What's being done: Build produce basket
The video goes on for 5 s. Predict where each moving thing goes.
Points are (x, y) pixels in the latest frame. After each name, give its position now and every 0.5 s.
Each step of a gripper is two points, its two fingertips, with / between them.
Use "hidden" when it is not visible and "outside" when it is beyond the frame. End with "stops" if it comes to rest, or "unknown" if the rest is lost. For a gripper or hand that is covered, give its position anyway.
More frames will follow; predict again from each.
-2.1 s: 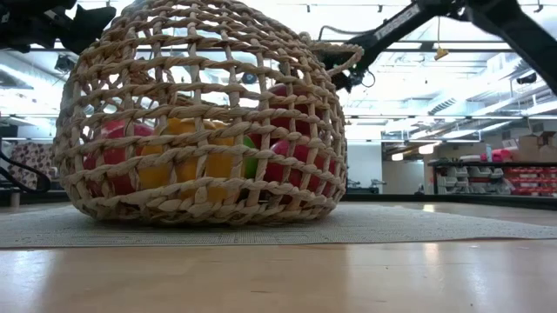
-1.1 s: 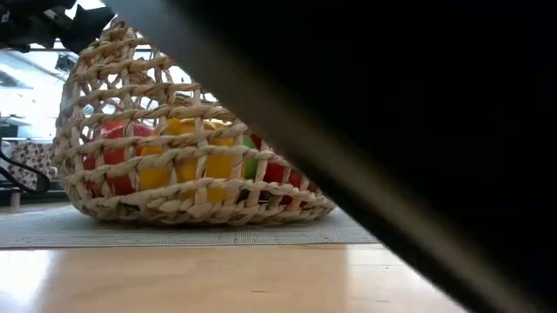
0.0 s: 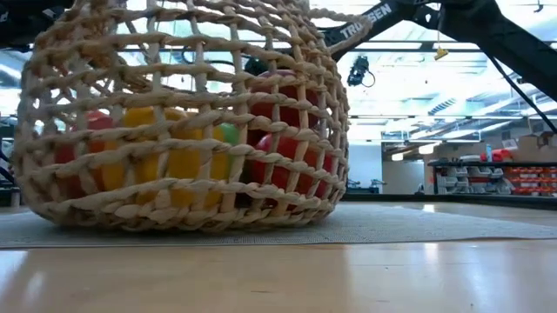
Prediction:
woven basket: (182, 104) (170, 103) (158, 101) (146, 100) stops
yellow bell pepper: (163, 158) (133, 156) (104, 153) (74, 150) stops
red tomato: (290, 170) (278, 166) (265, 162) (253, 158) (241, 153) stops
dark red apple: (282, 107) (274, 101) (266, 95) (259, 89) (252, 90) stops
robot's right gripper: (224, 142)/(235, 153) (221, 144)/(234, 159) (220, 151)/(238, 162) (237, 179)/(255, 184) (232, 182)/(249, 187) (238, 188)/(249, 190) (241, 189)/(246, 190) (245, 164)/(251, 165) (233, 85)/(237, 93) outside outside

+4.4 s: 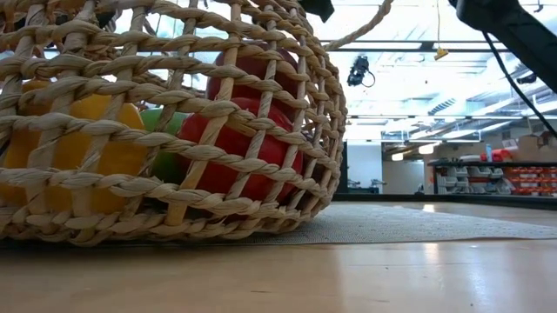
woven basket: (146, 100) (146, 100) (146, 100) (146, 100) (146, 100) (146, 100) (146, 100) (146, 100) (146, 100) (180, 104) (214, 107)
yellow bell pepper: (72, 150) (72, 150) (72, 150) (63, 151) (61, 151) (61, 151) (61, 151) (61, 151) (61, 151) (88, 152) (114, 160)
red tomato: (241, 153) (241, 153) (241, 153) (231, 154) (228, 155) (228, 155) (228, 155) (228, 155) (228, 155) (225, 156) (224, 157)
dark red apple: (252, 90) (252, 90) (252, 90) (248, 88) (247, 88) (247, 88) (247, 88) (247, 88) (247, 88) (265, 87) (281, 88)
robot's left gripper: (127, 21)/outside (127, 21)/outside (127, 21)/outside (140, 23)/(123, 4) (140, 5)/outside (140, 11)/outside (133, 34)/(132, 13) (166, 65)/(174, 49) (172, 73)/(182, 57) (196, 58)/(203, 41) (238, 29)/(241, 11)

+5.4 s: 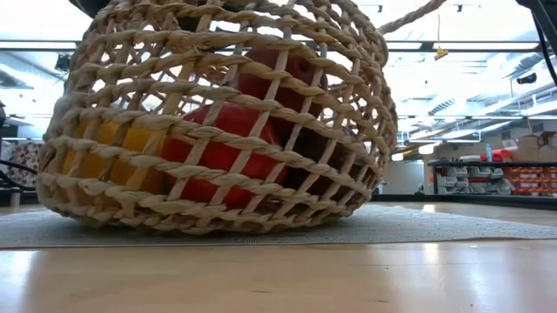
woven basket: (218, 108) (238, 110) (236, 114) stops
yellow bell pepper: (119, 161) (145, 161) (142, 165) stops
red tomato: (225, 157) (223, 162) (212, 162) stops
dark red apple: (281, 90) (283, 106) (275, 109) stops
green vegetable: hidden hidden hidden hidden hidden hidden hidden (248, 12) (295, 76) (312, 116) (313, 127)
robot's left gripper: (258, 44)/(262, 26) (254, 37)/(259, 22) (227, 68)/(236, 47) (187, 41)/(195, 27) (171, 6)/outside (171, 0)/outside (172, 1)/outside (172, 2)/outside (174, 1)/outside (173, 3)/outside (180, 57)/(188, 47)
robot's right gripper: outside outside outside outside outside outside outside outside/(277, 3) (292, 79)/(296, 92) (306, 117)/(309, 127) (296, 84)/(302, 104)

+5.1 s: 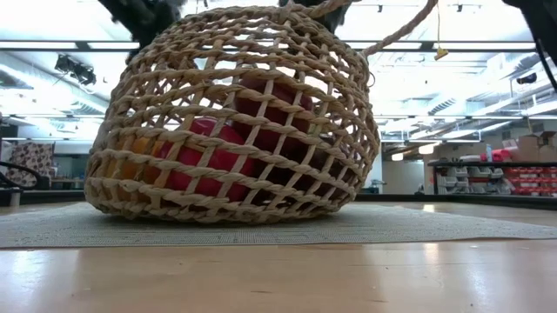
purple vegetable: hidden hidden hidden hidden hidden hidden (222, 97) (238, 22) hidden hidden hidden
robot's left gripper: (188, 72)/(195, 64) (183, 117)/(191, 113) (174, 162)/(191, 159) (164, 186)/(178, 191) (162, 191)/(172, 196) (161, 185)/(166, 187) (201, 125)/(207, 122) (238, 29)/(242, 22) outside outside outside
robot's right gripper: (291, 64)/(297, 86) outside/(341, 18) outside/(381, 22) outside/(399, 10) outside/(407, 3) outside/(406, 1) outside outside outside/(426, 16) (447, 4)/(438, 30) (445, 10)/(434, 30)

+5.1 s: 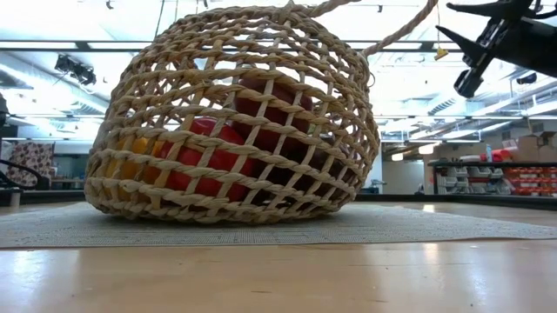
woven basket: (235, 117) (235, 117) (235, 117) (235, 117) (235, 117) (235, 117) (235, 117) (235, 117) (224, 117) (219, 117) (219, 117)
purple vegetable: hidden hidden hidden (280, 0) (279, 0) (277, 2) (264, 63) (265, 71) hidden hidden hidden
robot's left gripper: outside outside outside outside outside/(283, 1) (284, 16)/(282, 12) (271, 115)/(270, 112) (267, 117)/(274, 106) (261, 47)/(270, 22) outside (180, 10)/outside
robot's right gripper: (445, 11)/(435, 30) (431, 67)/(426, 81) (429, 85)/(425, 96) (429, 85)/(425, 96) (429, 85)/(425, 96) (429, 85)/(425, 96) (430, 85)/(425, 96) (429, 85)/(425, 96) stops

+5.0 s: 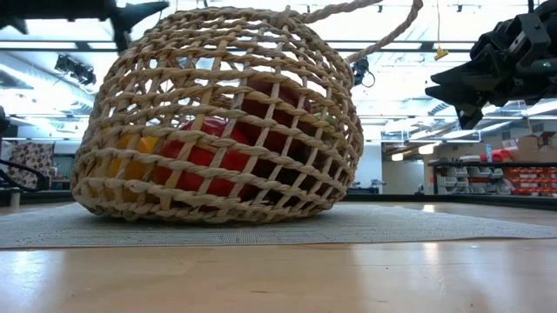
red tomato: (203, 163) (203, 163) (203, 163) (203, 163) (203, 163) (203, 163) (205, 162) (211, 161) (218, 160) stops
robot's left gripper: (180, 10)/outside (155, 55)/(155, 52) (148, 82)/(148, 82) (163, 106)/(163, 106) (163, 109)/(163, 107) (163, 109)/(163, 107) (163, 109)/(163, 107) (156, 69)/(154, 66) outside outside outside

